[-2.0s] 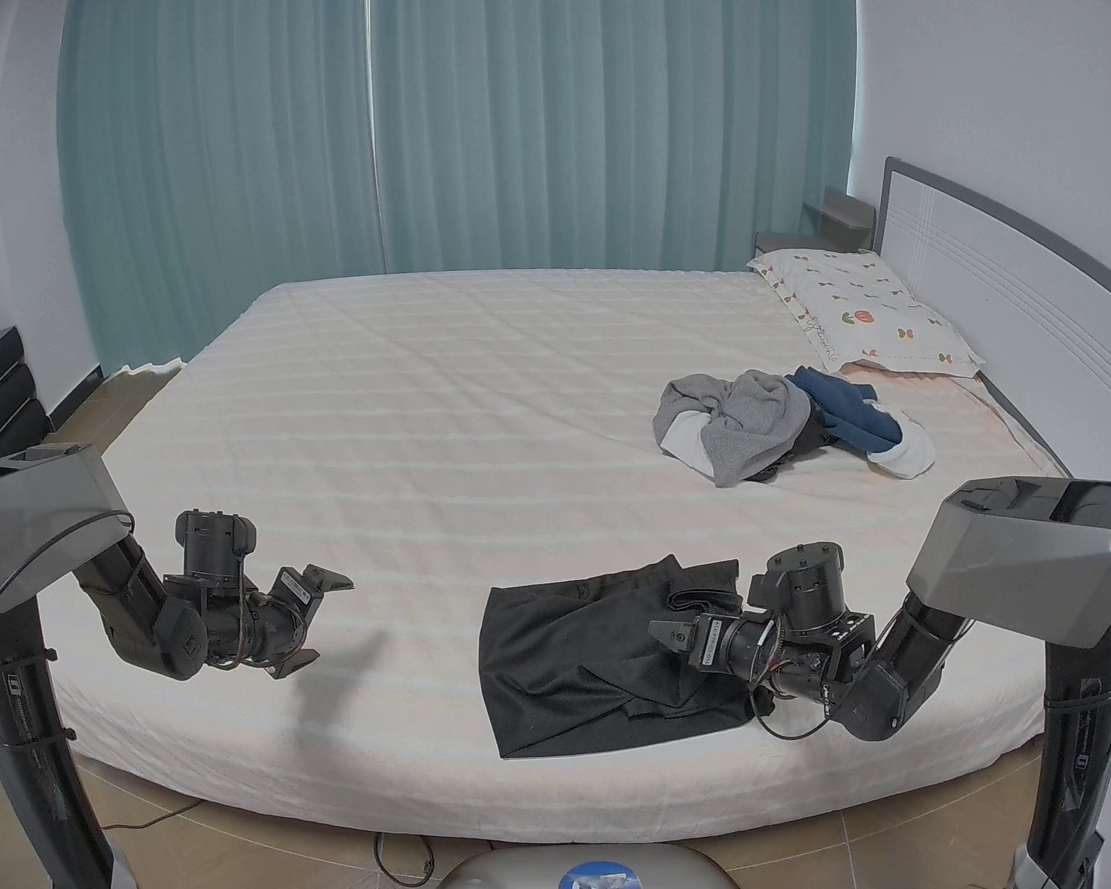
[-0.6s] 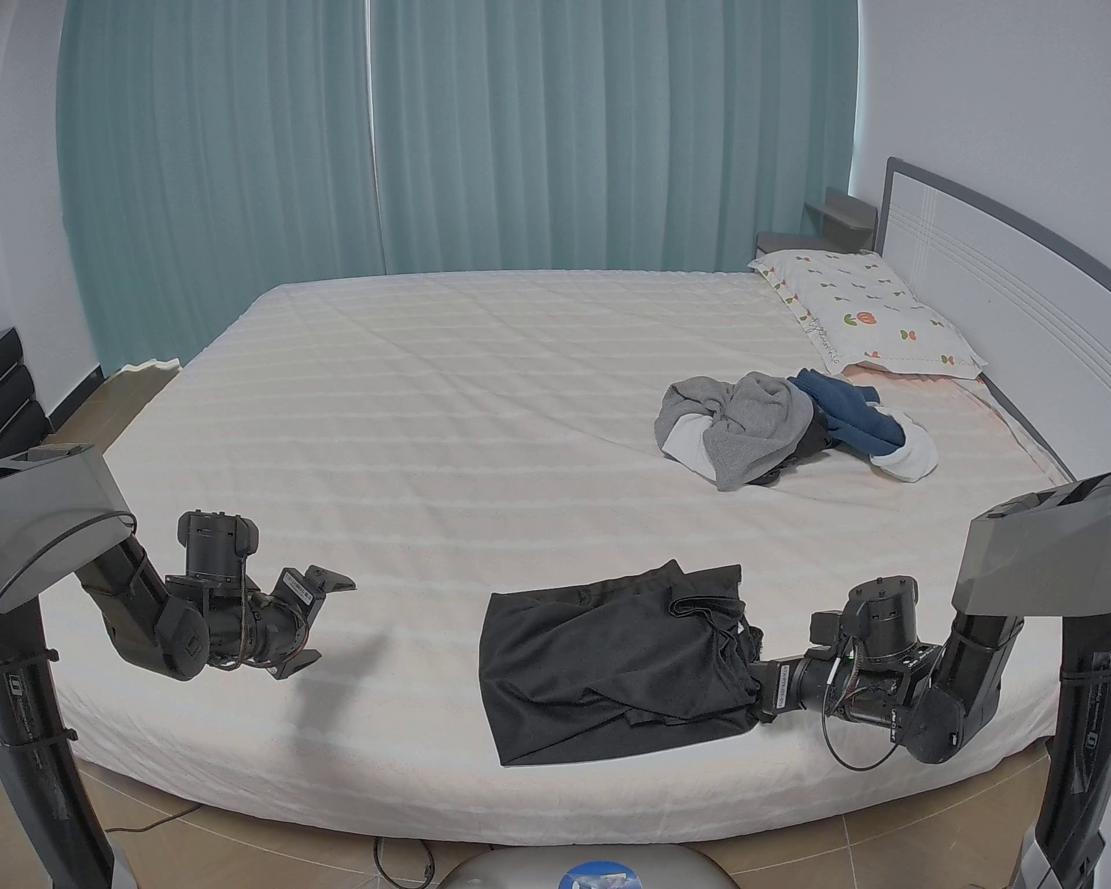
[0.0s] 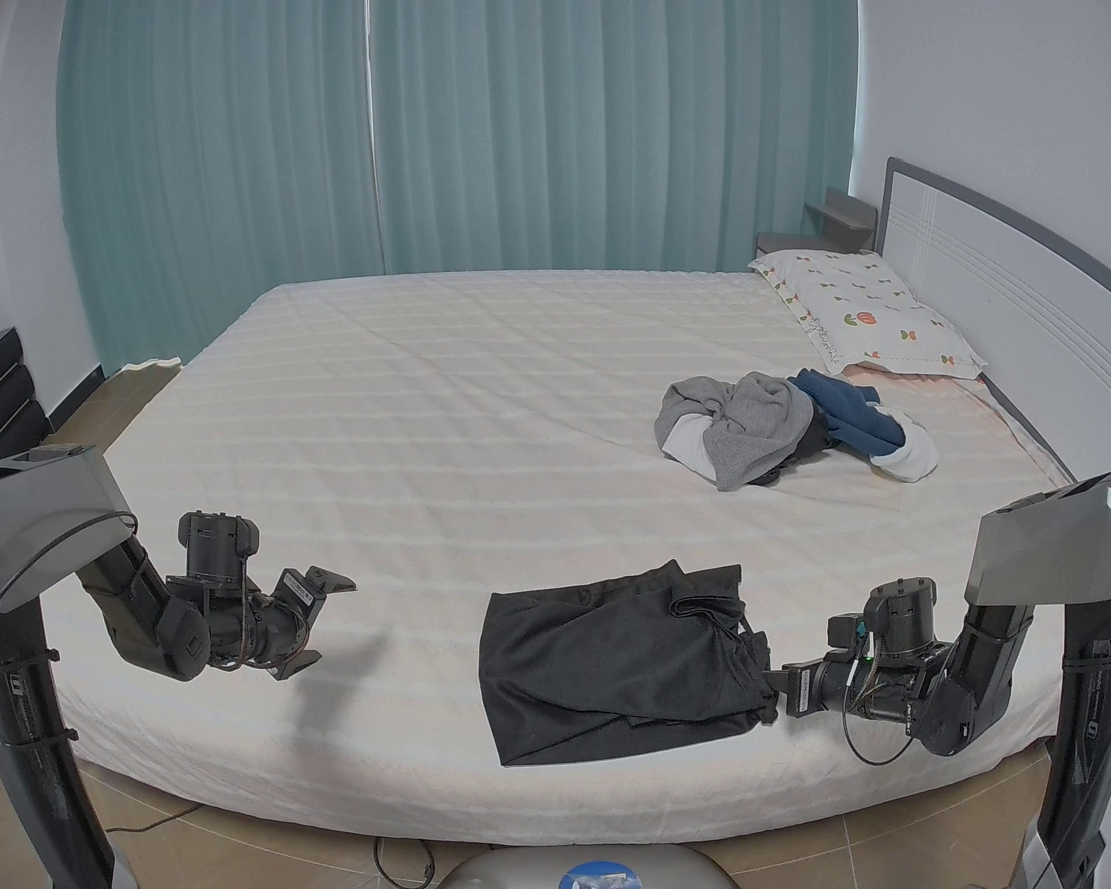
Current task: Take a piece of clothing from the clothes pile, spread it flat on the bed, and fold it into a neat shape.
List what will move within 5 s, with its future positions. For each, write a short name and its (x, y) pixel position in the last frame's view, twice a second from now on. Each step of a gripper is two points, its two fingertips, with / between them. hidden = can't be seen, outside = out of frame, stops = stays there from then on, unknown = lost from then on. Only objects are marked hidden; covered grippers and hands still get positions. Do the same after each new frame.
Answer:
black garment: (621, 667) (622, 671) (623, 682) (623, 691) (623, 691) (623, 691) (623, 691) (623, 691) (627, 690) stops
robot's right gripper: (767, 666)/(785, 661) (749, 608)/(808, 612) (650, 585)/(708, 604) (621, 616)/(678, 636) (668, 559)/(719, 587) (710, 536)/(756, 566) (691, 545)/(739, 571) (679, 577)/(730, 595) (722, 585)/(725, 586) (742, 571)/(745, 572) (719, 550)/(766, 570)

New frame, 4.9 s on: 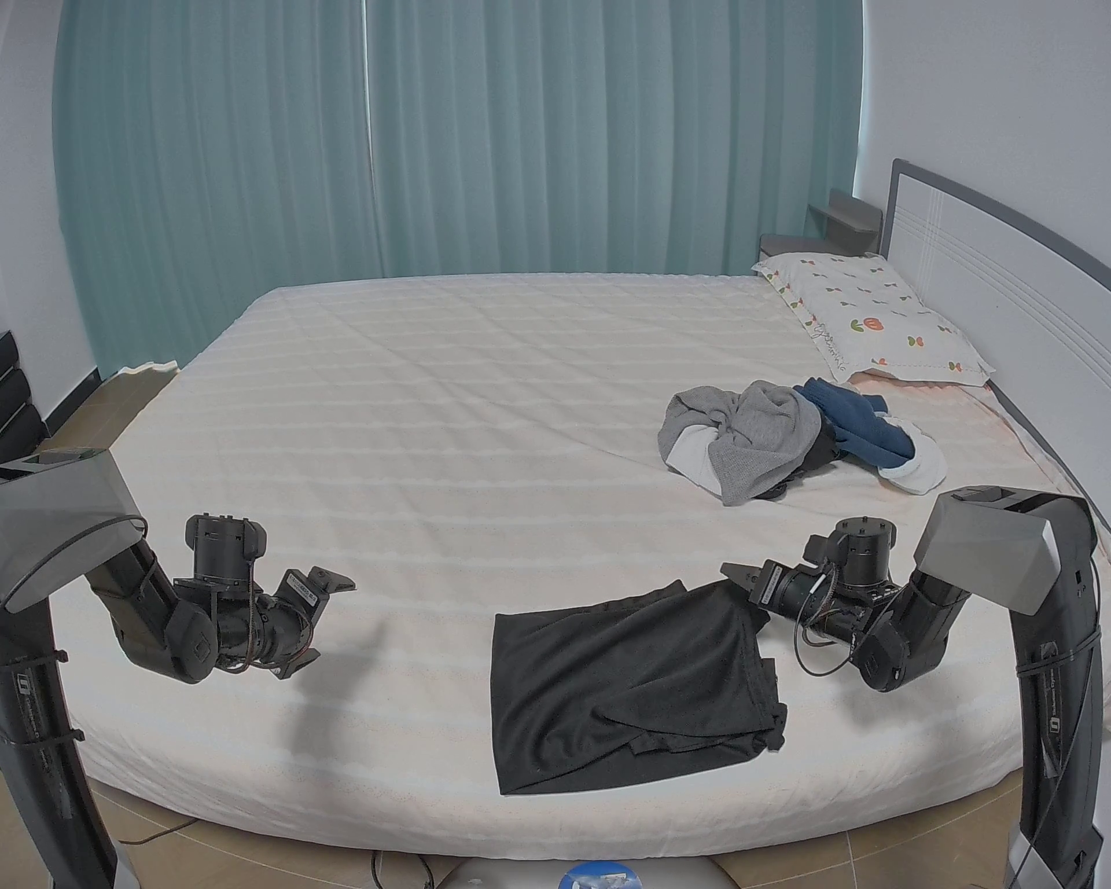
black garment: (634, 688) (634, 688) (634, 688) (634, 688) (635, 688) (640, 690) (644, 691) (644, 691) (648, 690) (603, 689) (572, 693)
robot's left gripper: (318, 651)/(352, 587) (318, 651)/(352, 586) (318, 652)/(352, 588) (318, 652)/(352, 588) (318, 652)/(352, 588) (318, 652)/(352, 588) (318, 652)/(352, 588) (318, 653)/(352, 588) (319, 651)/(353, 587) (324, 653)/(360, 589) (375, 662)/(425, 604)
robot's right gripper: (726, 559)/(760, 573) (734, 615)/(777, 636) (737, 653)/(779, 668) (729, 676)/(774, 682) (765, 690)/(767, 690) (793, 691)/(795, 690) (804, 702)/(806, 701) (778, 701)/(824, 685) (763, 588)/(802, 613) (735, 586)/(777, 610) (712, 589)/(758, 612)

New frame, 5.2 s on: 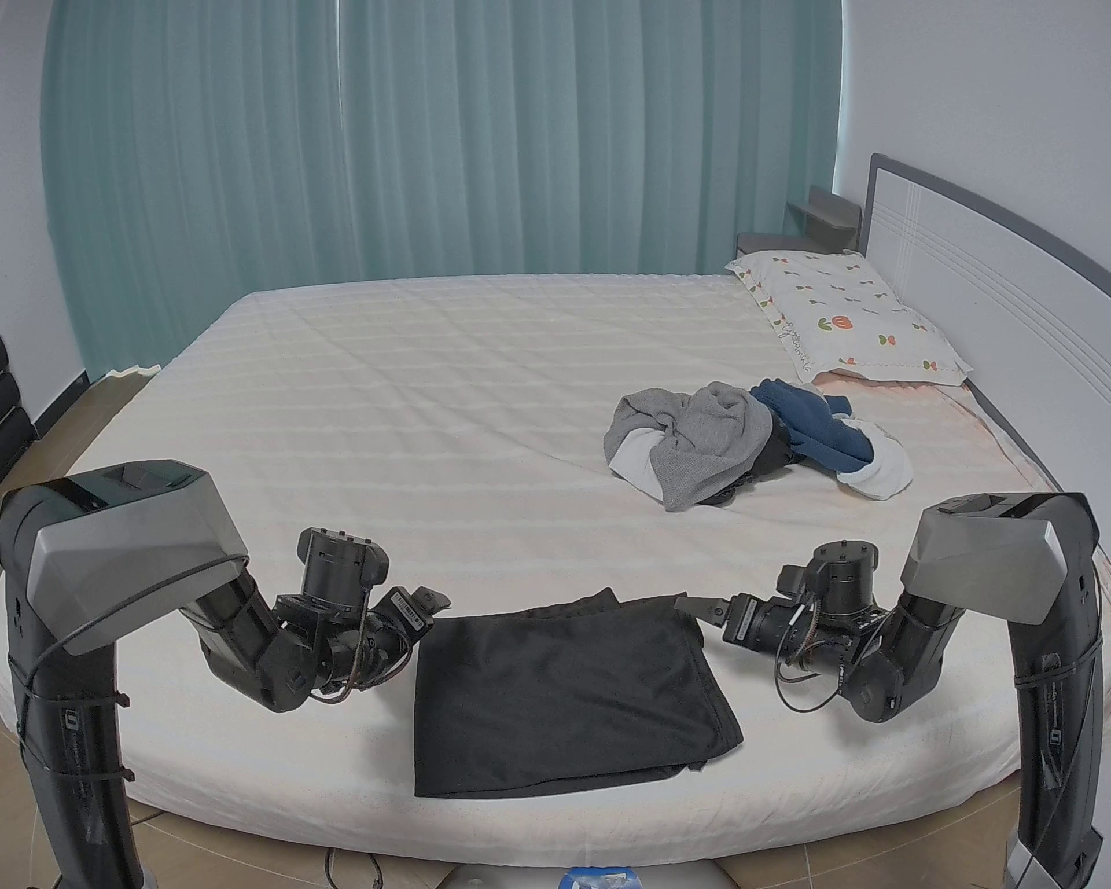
robot's left gripper: (392, 658)/(446, 605) (408, 646)/(442, 616) (419, 633)/(422, 630) (412, 635)/(415, 633) (413, 625)/(416, 623) (421, 619)/(424, 616) (405, 645)/(457, 597) (437, 625)/(451, 613) (429, 620)/(433, 617) (426, 621)/(430, 618) (407, 640)/(449, 602)
robot's right gripper: (683, 593)/(732, 613) (652, 576)/(703, 596) (642, 576)/(694, 596) (671, 585)/(674, 586) (688, 570)/(690, 571) (669, 564)/(718, 587) (693, 605)/(744, 628) (699, 664)/(751, 677) (679, 697)/(730, 701) (719, 719)/(722, 718) (693, 708)/(737, 706)

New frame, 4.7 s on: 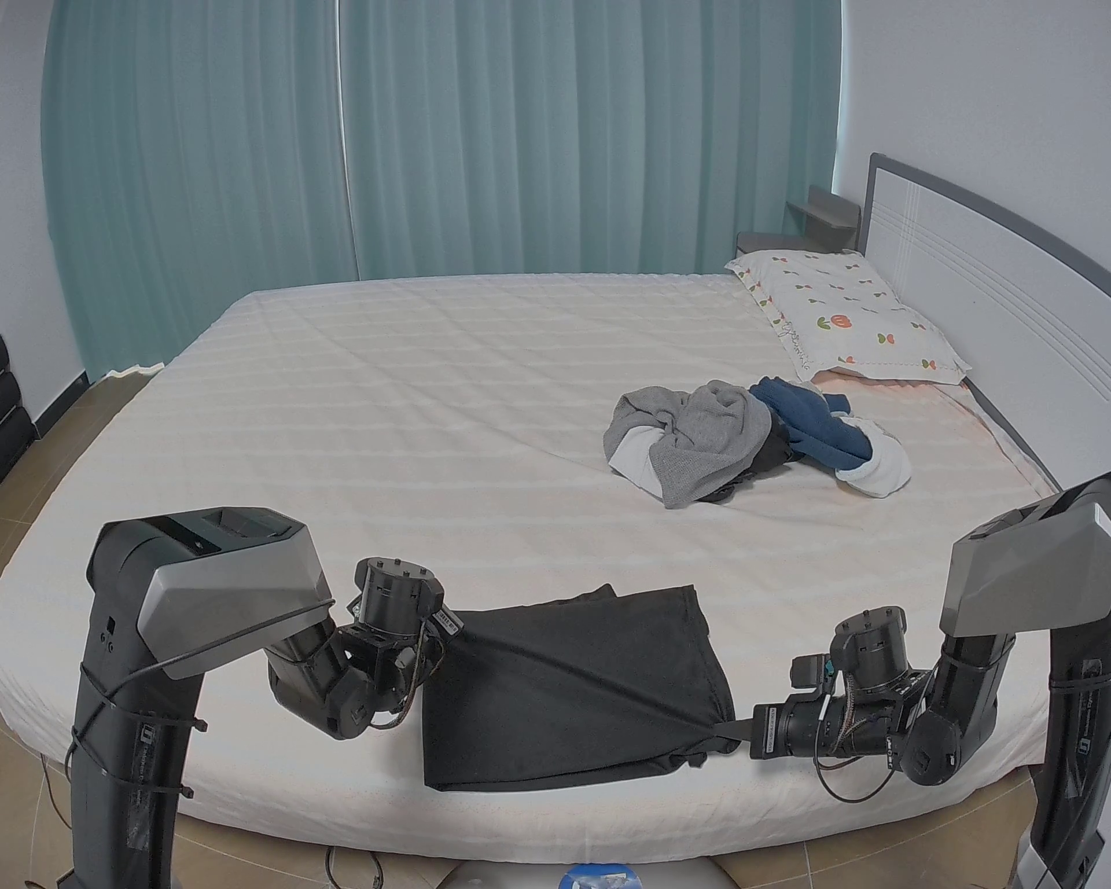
black garment: (575, 691) (575, 691) (575, 691) (575, 690) (577, 687) (578, 686) (578, 685) (579, 670) (581, 646) stops
robot's left gripper: (426, 622)/(429, 619) (396, 644)/(449, 594) (375, 650)/(424, 598) (372, 651)/(420, 599) (373, 652)/(422, 600) (372, 653)/(422, 601) (373, 656)/(422, 604) (379, 661)/(430, 609) (413, 660)/(469, 614) (425, 650)/(483, 609) (428, 658)/(488, 620)
robot's right gripper: (718, 719)/(722, 719) (682, 663)/(738, 667) (657, 576)/(713, 593) (674, 572)/(688, 576) (691, 564)/(694, 565) (694, 567)/(696, 569) (689, 557)/(740, 587) (771, 592)/(811, 632) (803, 610)/(832, 652) (795, 628)/(823, 670) (794, 629)/(822, 671)

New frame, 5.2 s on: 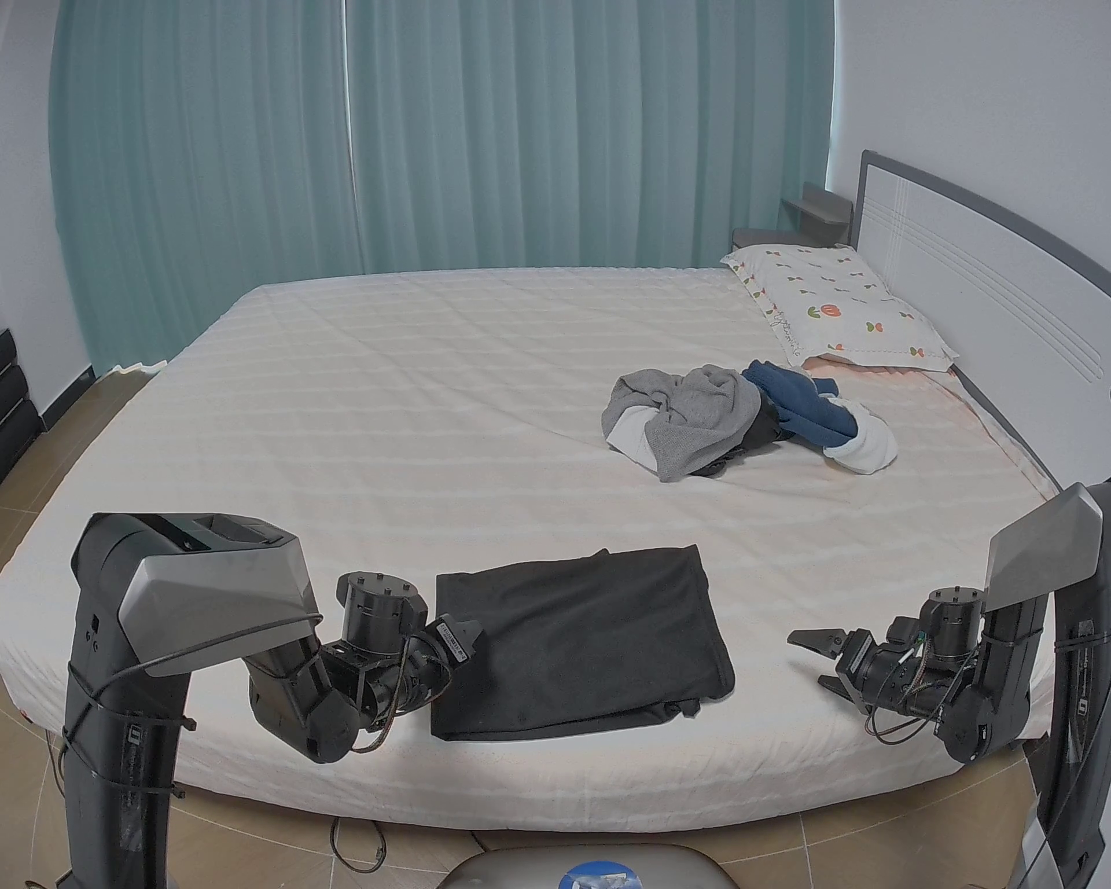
black garment: (581, 644) (581, 643) (580, 642) (580, 644) (574, 650) (567, 654) (562, 657) (567, 668) stops
robot's left gripper: (438, 652)/(477, 627) (454, 640)/(459, 638) (449, 635)/(453, 633) (444, 636)/(448, 633) (431, 637)/(435, 635) (418, 644)/(422, 641) (414, 649)/(418, 646) (422, 660)/(429, 654) (418, 630)/(472, 585) (444, 605)/(447, 602) (425, 602)/(428, 599)

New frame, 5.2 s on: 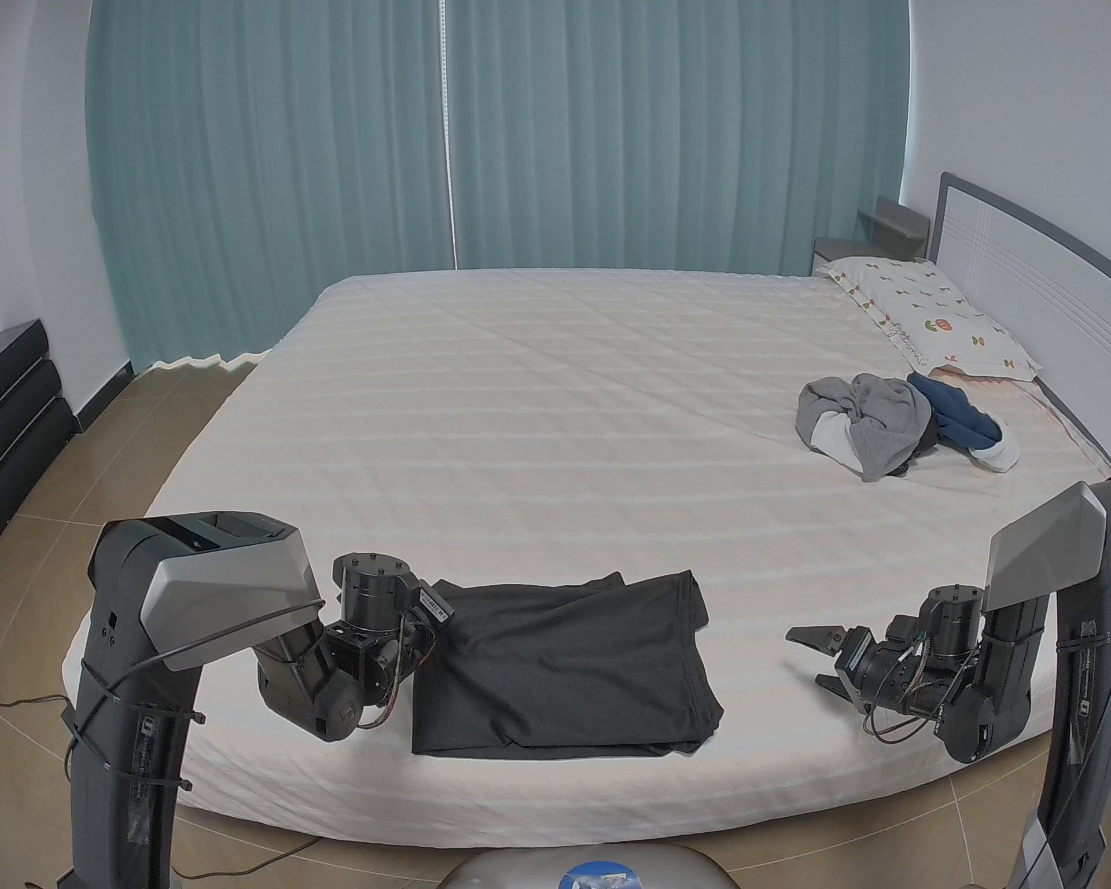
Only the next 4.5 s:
robot's left gripper: (422, 603)/(425, 601) (409, 603)/(411, 601) (372, 630)/(420, 583) (315, 589)/(371, 537) (179, 526)/(247, 477) (55, 574)/(121, 544) outside/(28, 656) outside/(26, 698) (40, 728)/(118, 771) (55, 741)/(134, 785)
robot's right gripper: (792, 627)/(820, 670) (792, 627)/(820, 671) (798, 615)/(828, 657) (860, 566)/(898, 593) (974, 553)/(1012, 558) (1002, 709)/(1046, 672) (1049, 781)/(1106, 700) (1102, 707)/outside (1053, 738)/outside (1040, 750)/(1100, 711)

